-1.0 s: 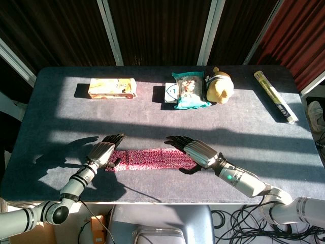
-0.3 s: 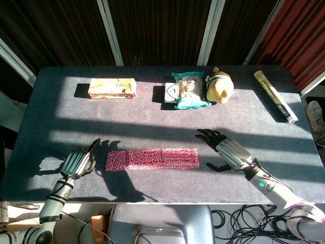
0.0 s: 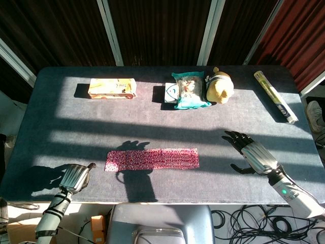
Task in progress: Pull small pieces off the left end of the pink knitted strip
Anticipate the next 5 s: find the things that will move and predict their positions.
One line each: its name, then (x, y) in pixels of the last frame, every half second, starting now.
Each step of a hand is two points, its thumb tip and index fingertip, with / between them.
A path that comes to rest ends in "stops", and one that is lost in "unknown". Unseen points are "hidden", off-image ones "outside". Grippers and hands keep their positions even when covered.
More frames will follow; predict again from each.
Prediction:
small pink patterned piece: (112, 161) (112, 161) (112, 161) (109, 160) (100, 157) (91, 153) stops
small pink patterned piece: (115, 160) (115, 160) (115, 160) (115, 160) (115, 160) (115, 160) (115, 160) (114, 161) (107, 166) (96, 175) (91, 180)
left robot hand: (89, 175)/(95, 165) (99, 175)/(106, 157) (104, 177)/(113, 159) (102, 177)/(109, 159) (95, 173)/(101, 156) (90, 169)/(95, 153) (104, 175)/(111, 157) (107, 178)/(114, 160) (102, 184)/(108, 166) (91, 192)/(98, 173) (86, 196)/(94, 176)
right robot hand: (231, 165)/(222, 137) (233, 166)/(223, 139) (235, 165)/(226, 138) (236, 166)/(228, 139) (236, 166)/(228, 139) (236, 166)/(227, 139) (235, 166)/(227, 139) (237, 166)/(229, 139) (237, 166)/(228, 139) (234, 167)/(225, 141) (233, 168)/(223, 141)

